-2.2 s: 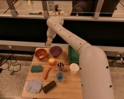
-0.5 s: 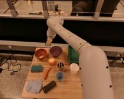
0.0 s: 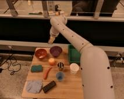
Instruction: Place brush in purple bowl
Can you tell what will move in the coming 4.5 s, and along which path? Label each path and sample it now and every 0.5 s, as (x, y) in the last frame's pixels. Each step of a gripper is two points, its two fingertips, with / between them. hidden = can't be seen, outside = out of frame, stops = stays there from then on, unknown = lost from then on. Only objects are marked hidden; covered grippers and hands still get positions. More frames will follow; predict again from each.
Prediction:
robot's right gripper: (51, 39)/(51, 38) (52, 38)/(52, 37) (54, 38)/(54, 37) (54, 39)/(54, 38) (55, 40)/(56, 39) (54, 40)/(55, 40) stops

